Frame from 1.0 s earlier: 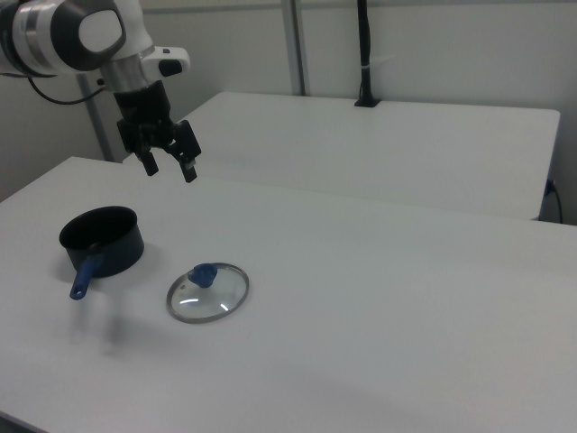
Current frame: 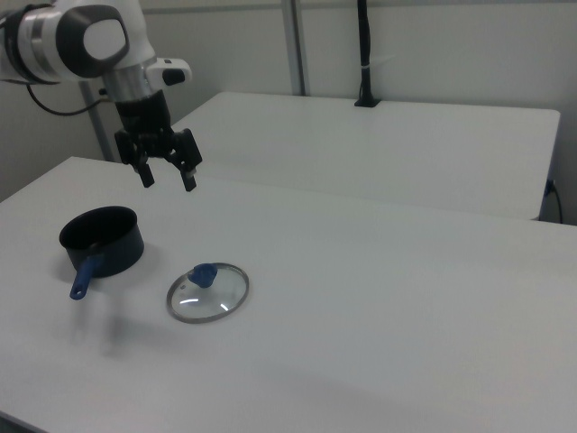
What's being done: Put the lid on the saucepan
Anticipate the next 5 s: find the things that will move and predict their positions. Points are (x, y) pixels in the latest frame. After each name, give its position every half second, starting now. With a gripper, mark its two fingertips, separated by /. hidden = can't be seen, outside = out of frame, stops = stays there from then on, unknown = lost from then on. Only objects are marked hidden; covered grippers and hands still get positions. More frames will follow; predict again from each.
glass lid with blue knob: (207, 292) (207, 292) (207, 292) (207, 292) (207, 292) (186, 265) (164, 237) (141, 208) (108, 211) (92, 217) (97, 224)
gripper: (191, 188)/(152, 185) (211, 233)/(173, 230) (218, 274)/(182, 271) (218, 282)/(186, 280) (221, 277)/(189, 275) (218, 278)/(193, 276) (214, 244)/(190, 242) (154, 195)/(132, 192) (100, 194)/(79, 192) (100, 209)/(79, 207) (106, 210)/(76, 206)

